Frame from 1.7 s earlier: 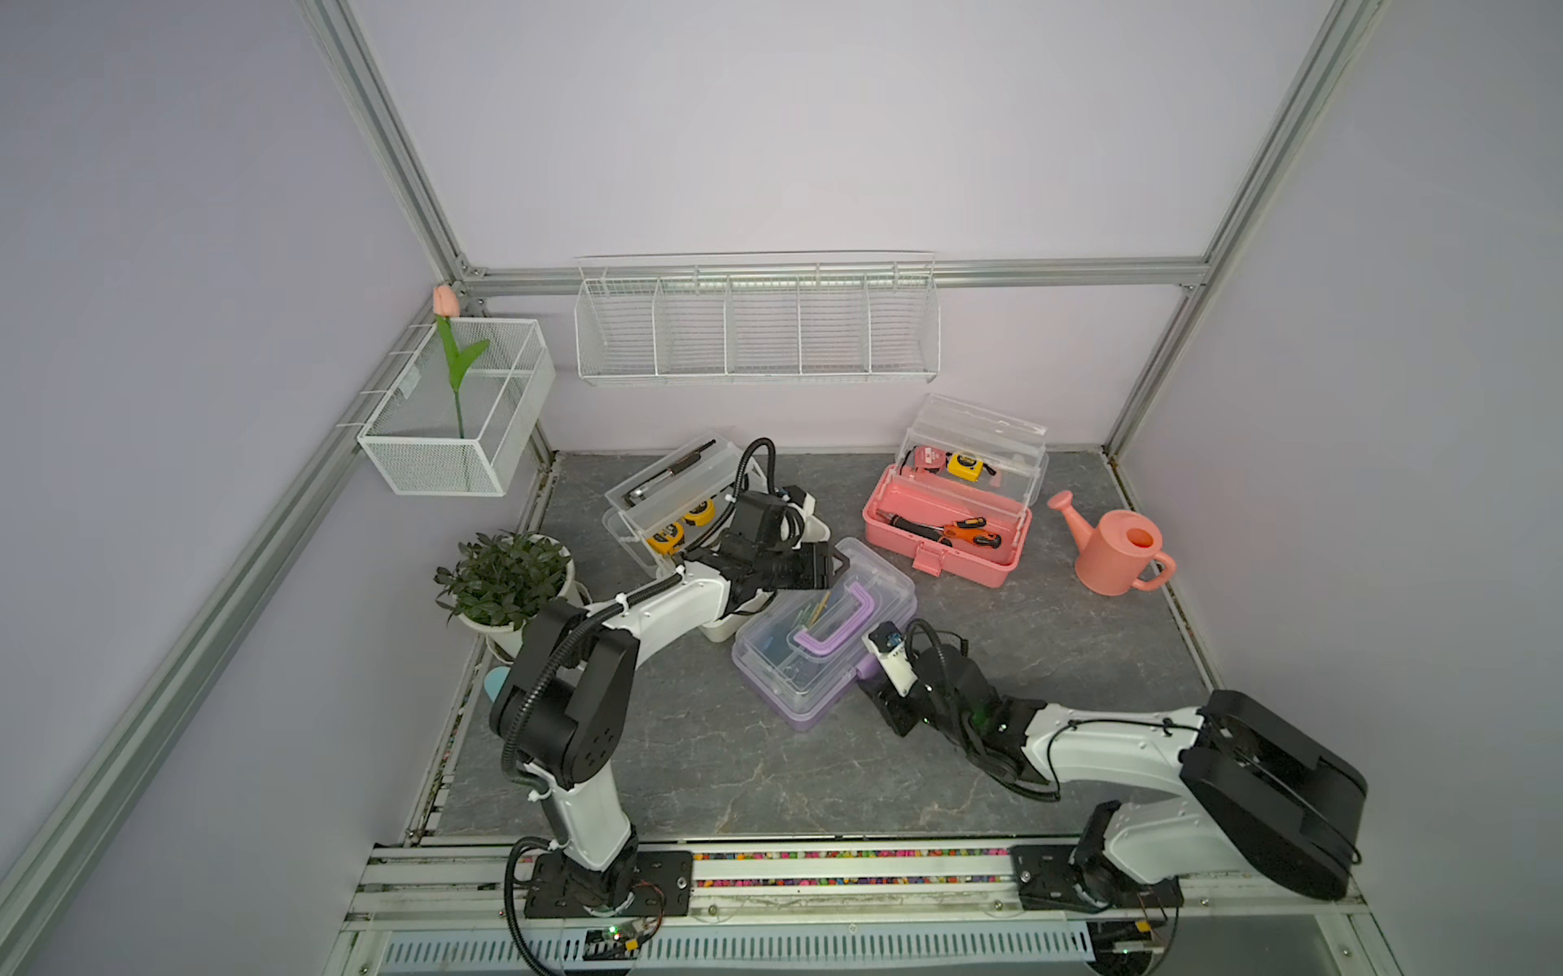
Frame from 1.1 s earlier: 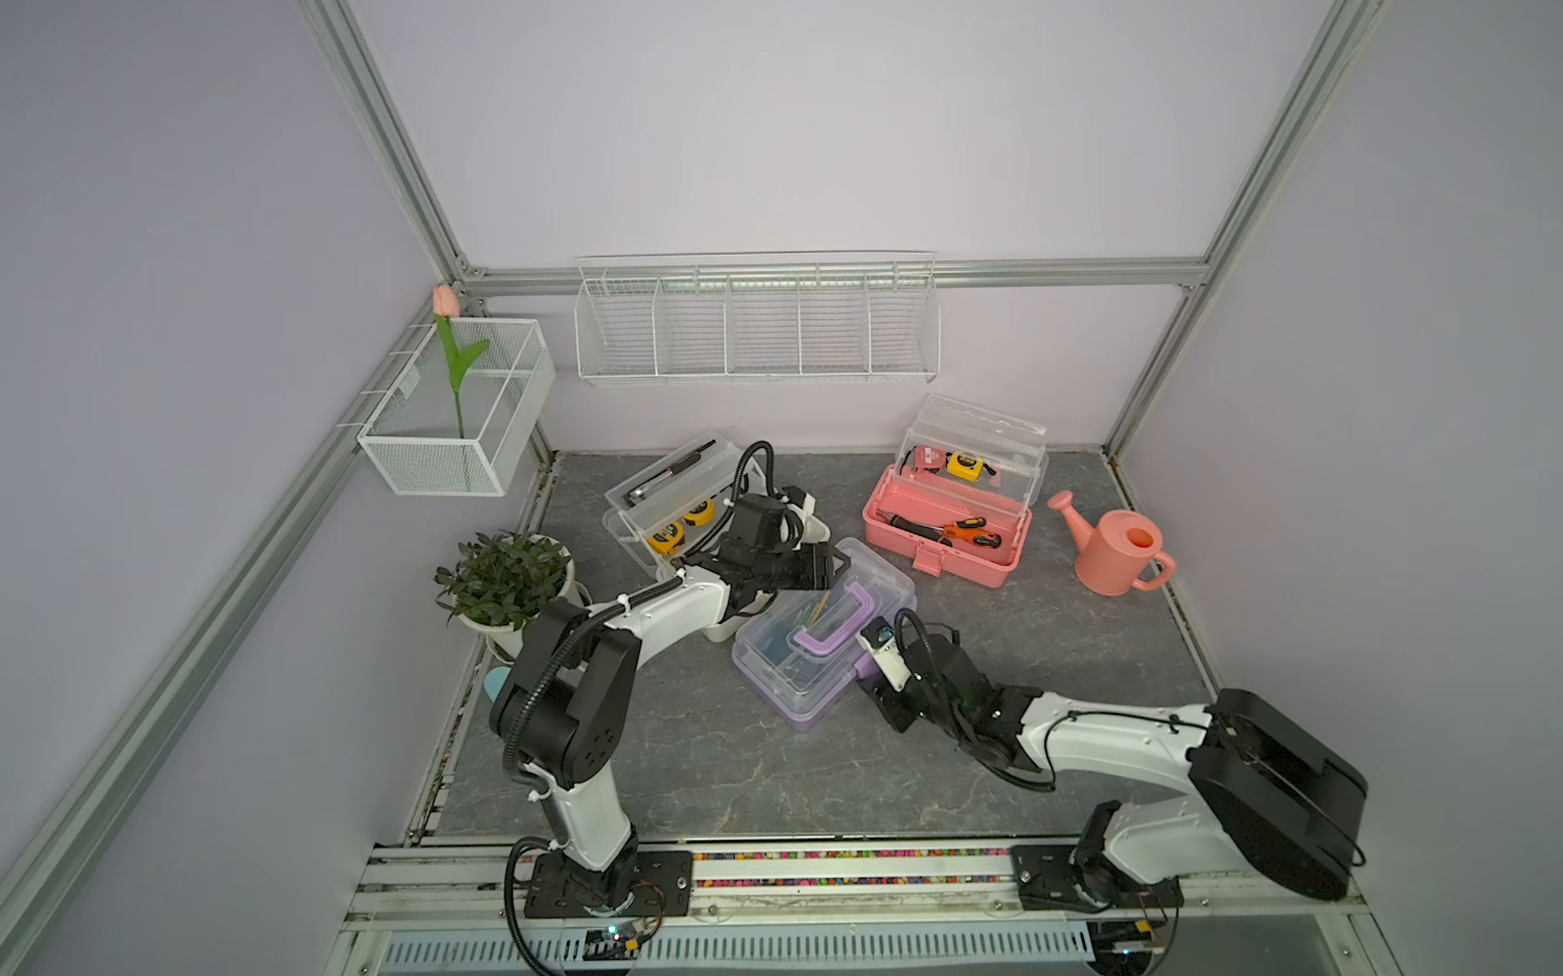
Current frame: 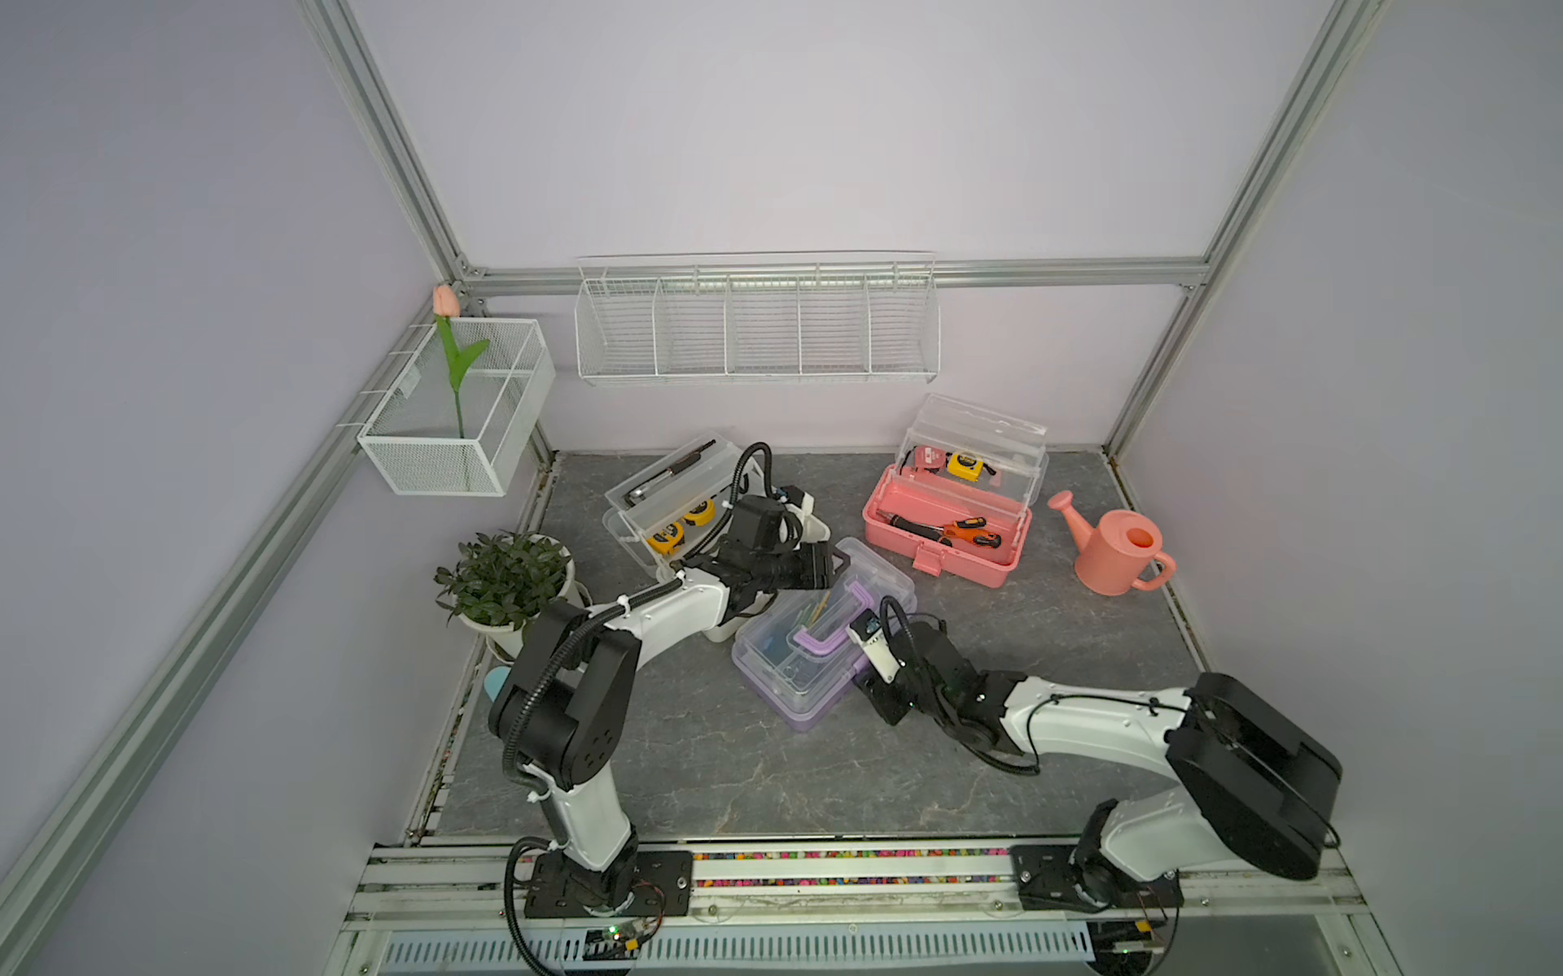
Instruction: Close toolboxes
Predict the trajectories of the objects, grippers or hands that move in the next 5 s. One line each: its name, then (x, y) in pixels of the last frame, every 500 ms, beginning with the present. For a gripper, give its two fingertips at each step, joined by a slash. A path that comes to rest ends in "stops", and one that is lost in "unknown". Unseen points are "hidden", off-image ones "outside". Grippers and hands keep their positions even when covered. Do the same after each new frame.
robot's left gripper: (821, 566)/(850, 565) (814, 574)/(848, 572) (798, 586)/(834, 583) (798, 587)/(833, 583) (798, 583)/(832, 579) (803, 581)/(836, 577) (804, 581)/(837, 577) (803, 580)/(835, 577) (800, 580)/(834, 577) (776, 592)/(815, 586) (788, 599)/(823, 592)
robot's right gripper: (855, 677)/(876, 657) (870, 664)/(905, 635) (872, 686)/(902, 657) (855, 682)/(886, 651) (870, 676)/(890, 657) (878, 680)/(903, 656) (868, 673)/(897, 644) (868, 674)/(884, 656) (883, 663)/(902, 646) (902, 634)/(932, 624) (892, 671)/(917, 652)

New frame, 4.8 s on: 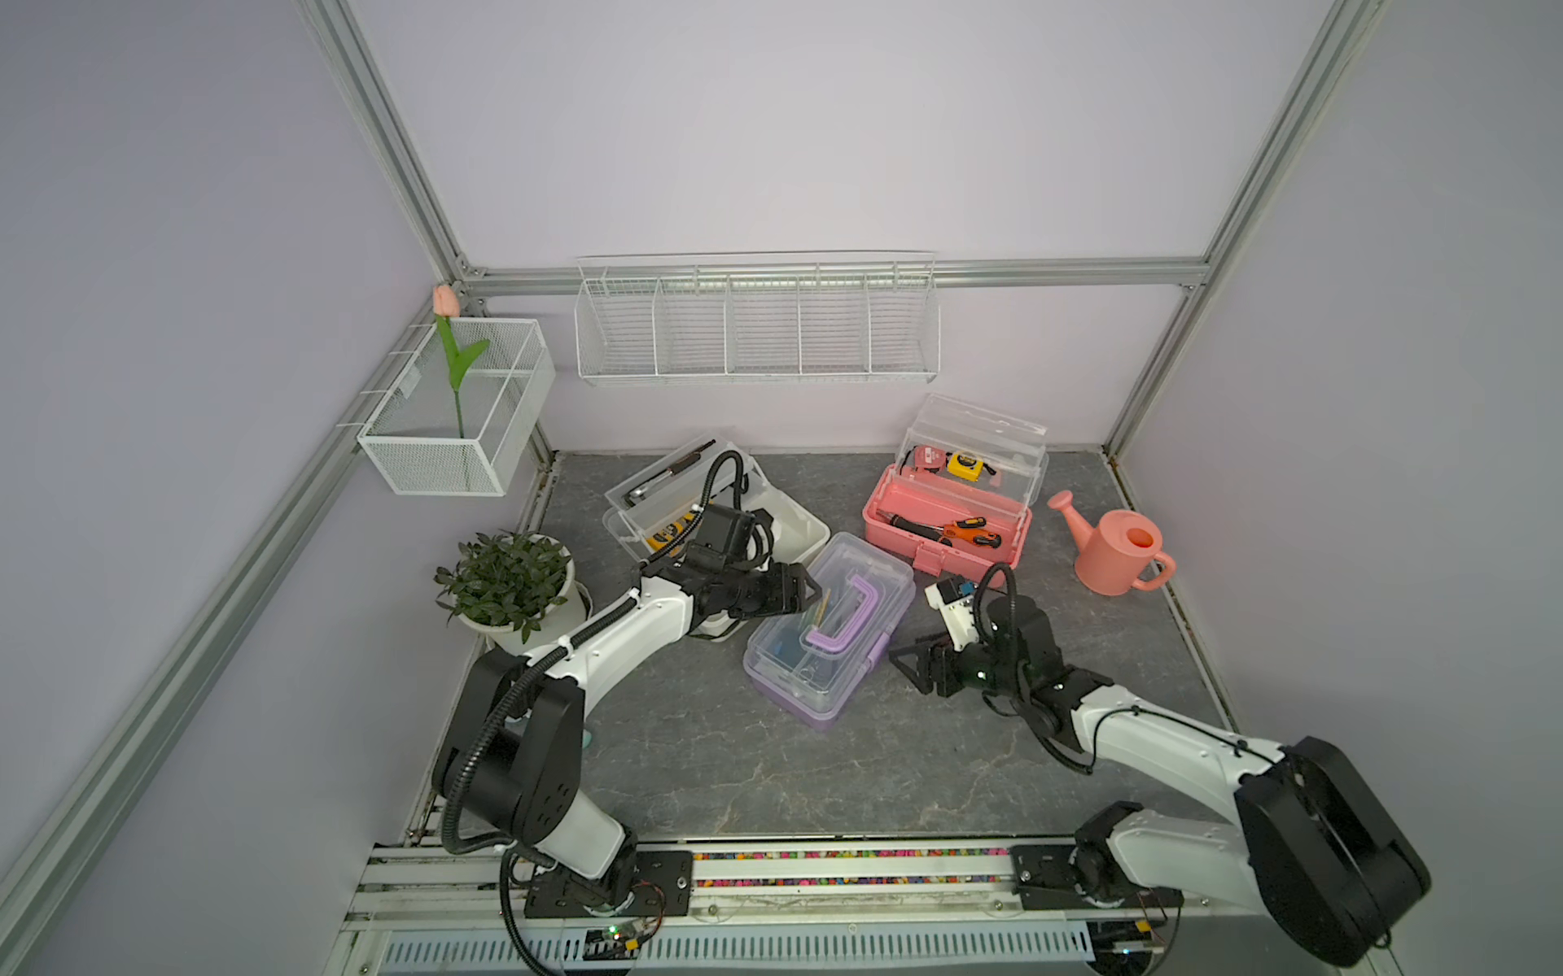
purple toolbox with clear lid: (830, 630) (830, 630) (832, 630) (841, 635) (860, 639) (867, 639) (881, 649) (905, 665) (972, 700) stops
robot's left gripper: (783, 599)/(820, 593) (797, 587)/(829, 580) (799, 584)/(830, 578) (802, 583)/(832, 577) (805, 584)/(834, 578) (797, 598)/(830, 590) (815, 612)/(848, 606) (861, 622)/(892, 617) (946, 636)/(975, 632) (773, 529)/(808, 516) (711, 548)/(748, 529)
robot's right gripper: (890, 656)/(916, 645) (880, 666)/(906, 640) (861, 673)/(887, 637) (873, 669)/(891, 646) (899, 680)/(918, 659) (903, 687)/(937, 656) (916, 637)/(957, 615) (906, 578)/(949, 566) (929, 554)/(975, 548) (865, 632)/(906, 607) (860, 691)/(897, 644)

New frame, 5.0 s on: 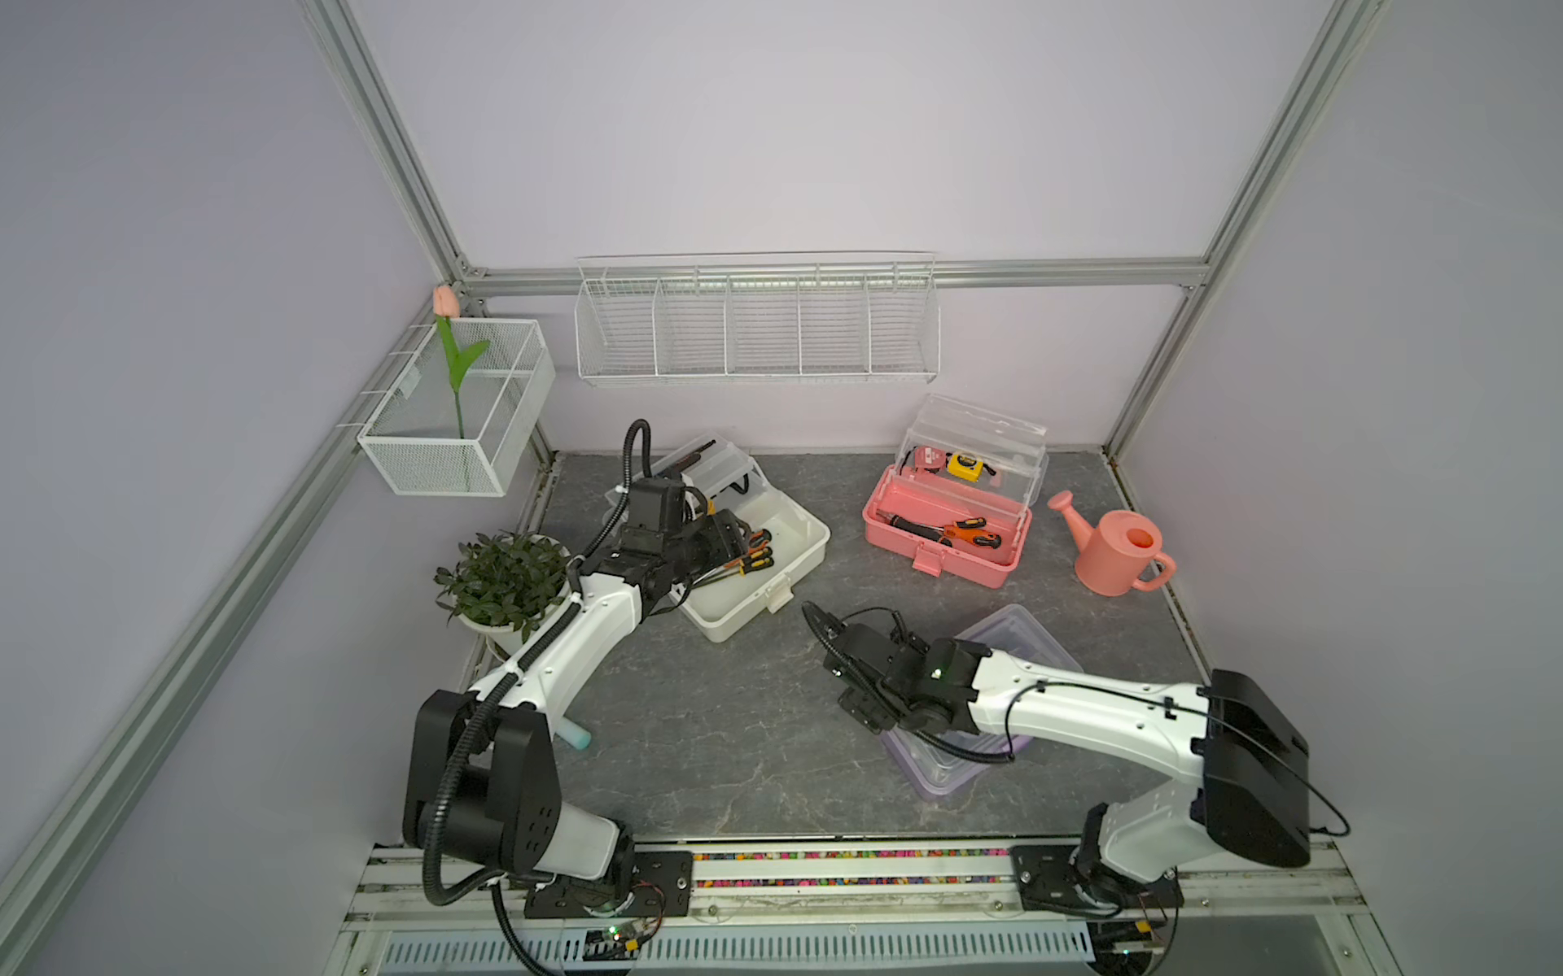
purple toolbox with clear lid: (982, 700) (1013, 693) (1031, 691) stops
white toolbox with clear lid: (718, 539) (718, 539) (718, 539) (725, 549) (755, 590) stops
robot's left gripper: (711, 548)/(748, 529) (717, 569)/(752, 552) (730, 588)/(766, 575) (776, 617)/(811, 606) (803, 675)/(839, 665) (746, 560)/(783, 543) (613, 586)/(648, 554) (612, 623)/(634, 599) (618, 588)/(635, 568) stops
robot's right gripper: (860, 691)/(897, 644) (913, 656)/(957, 621) (918, 609)/(970, 583) (901, 586)/(953, 566) (890, 589)/(941, 569) (887, 592)/(938, 573) (887, 593)/(938, 574) (891, 607)/(941, 587) stops

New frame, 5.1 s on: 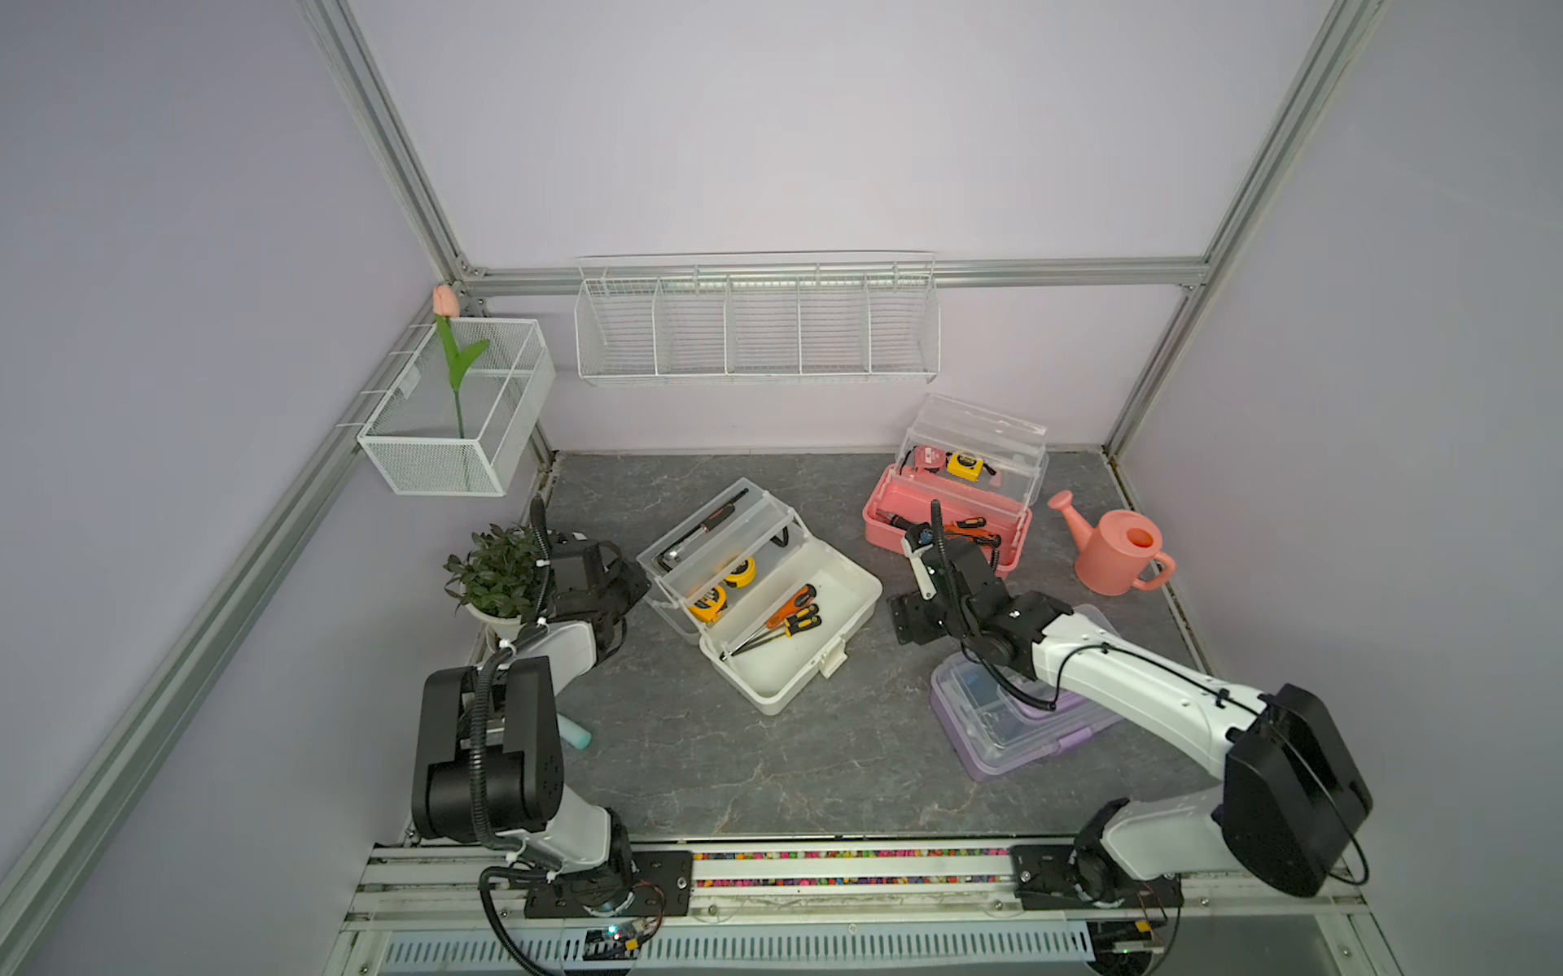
white toolbox with clear lid: (759, 593) (759, 593) (769, 593) (769, 593) (769, 593) (769, 593) (767, 607) (764, 620) (768, 629) (771, 617) (769, 586)
robot's left gripper: (631, 583)/(643, 570) (650, 606)/(662, 594) (640, 623)/(660, 604) (636, 632)/(657, 609) (637, 625)/(654, 603) (648, 609)/(660, 592) (649, 594)/(652, 591) (639, 581)/(643, 579) (654, 586)/(657, 585) (669, 575)/(673, 575) (682, 584)/(686, 584)
robot's right gripper: (891, 607)/(940, 587) (886, 602)/(936, 582) (885, 604)/(935, 584) (884, 606)/(933, 586) (884, 608)/(933, 588) (884, 608)/(933, 588) (882, 613)/(932, 592) (861, 661)/(901, 636) (864, 715)/(888, 699) (845, 691)/(867, 680) (841, 635)/(865, 628)

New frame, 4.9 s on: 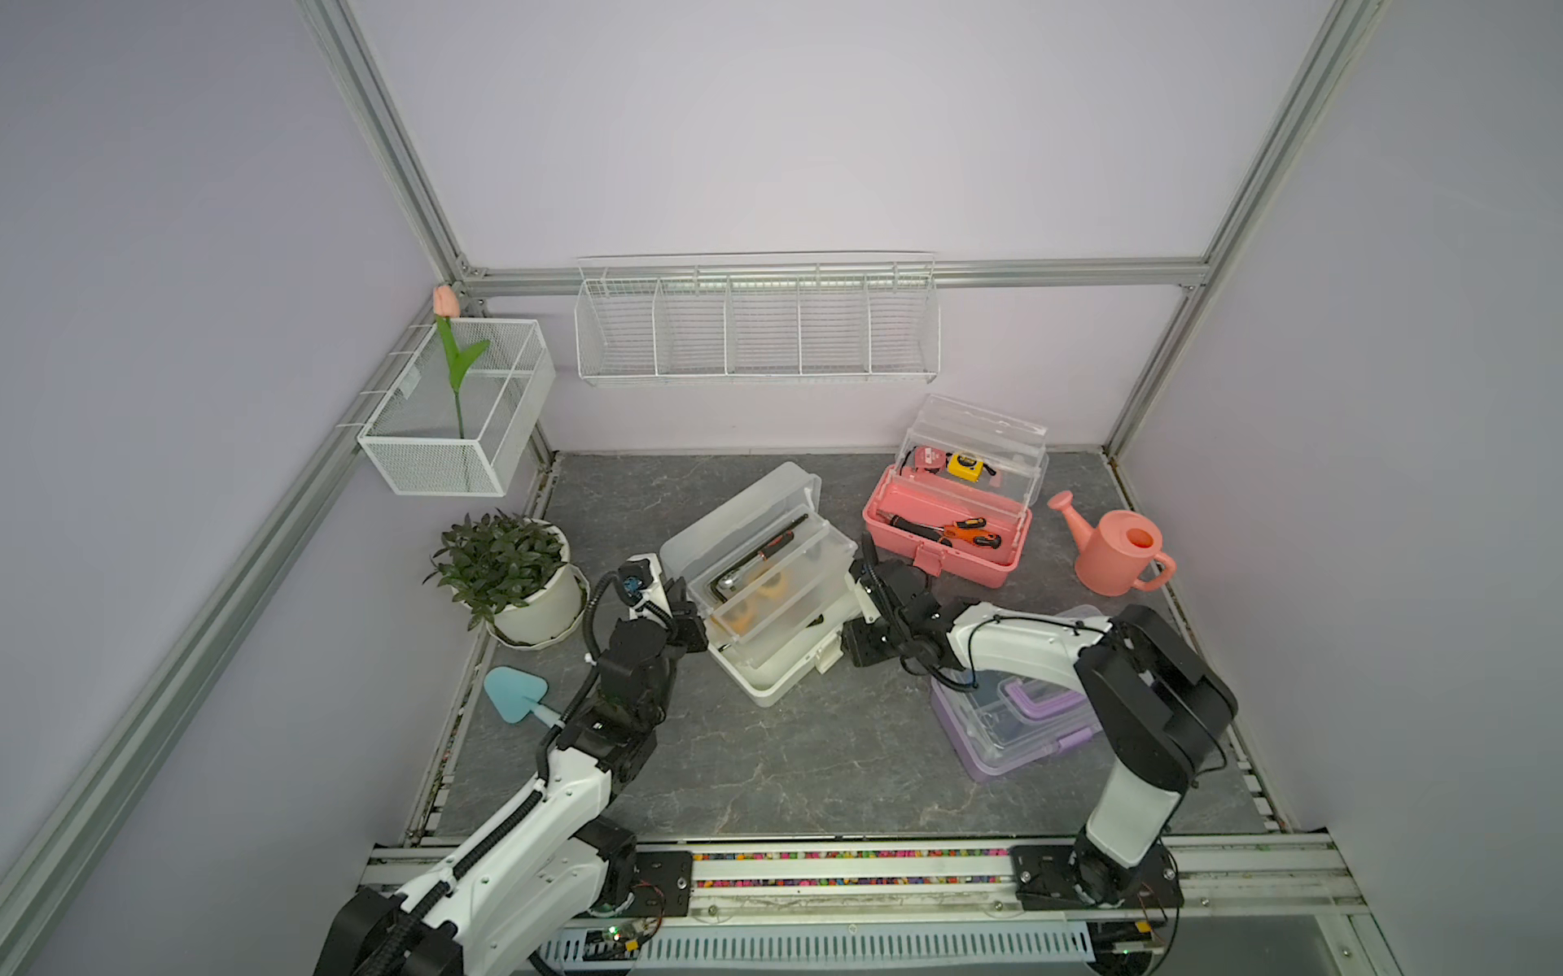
white toolbox with clear lid: (767, 588) (777, 576) (779, 551) (781, 553) (781, 558) stops
robot's left gripper: (679, 582)/(683, 582) (699, 588)/(704, 587) (802, 629)/(807, 630) (801, 608)/(814, 611) (761, 509)/(794, 506) (746, 471)/(780, 462) (759, 500)/(788, 492) (760, 512)/(788, 504) stops
robot's right gripper: (840, 643)/(864, 635) (846, 621)/(871, 617) (818, 613)/(843, 607) (819, 612)/(848, 606) (847, 612)/(883, 607) (839, 641)/(883, 623) (805, 640)/(848, 610) (796, 628)/(836, 602) (806, 627)/(831, 609) (821, 633)/(847, 613) (820, 625)/(845, 606)

